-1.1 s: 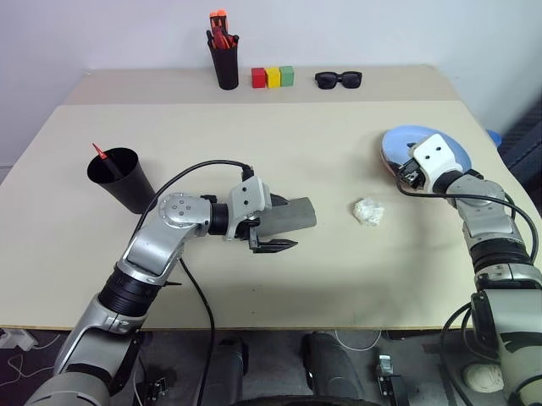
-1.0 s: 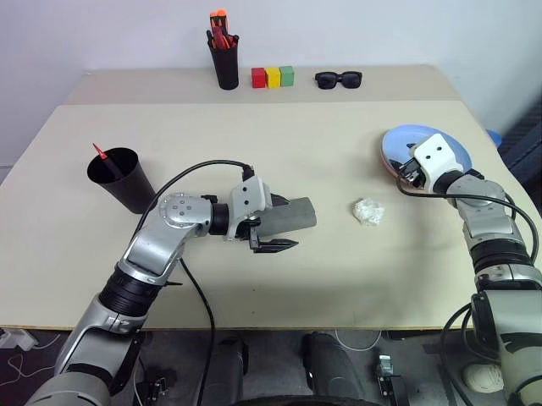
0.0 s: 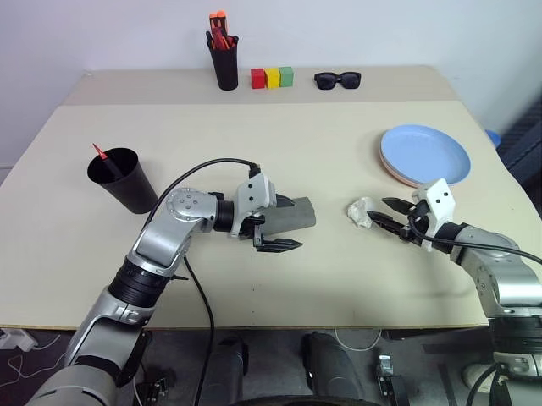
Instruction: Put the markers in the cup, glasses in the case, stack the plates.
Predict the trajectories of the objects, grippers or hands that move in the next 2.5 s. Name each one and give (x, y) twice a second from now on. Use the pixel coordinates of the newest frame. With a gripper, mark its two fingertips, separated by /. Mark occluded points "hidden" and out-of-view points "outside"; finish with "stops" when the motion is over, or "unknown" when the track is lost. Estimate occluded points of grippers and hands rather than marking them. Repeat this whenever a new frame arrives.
crumpled white tissue: (362, 212) (371, 190) (389, 163) (425, 144) (434, 162) (437, 166)
left gripper: (303, 244)/(296, 204) (304, 241)/(296, 201) (307, 234)/(297, 195) (302, 213)/(285, 178) (251, 202)/(221, 176) (192, 250)/(160, 226)
right gripper: (367, 212)/(381, 200) (371, 194)/(382, 186) (387, 169)/(395, 165) (414, 149)/(428, 144) (412, 168)/(442, 155) (434, 257)/(457, 239)

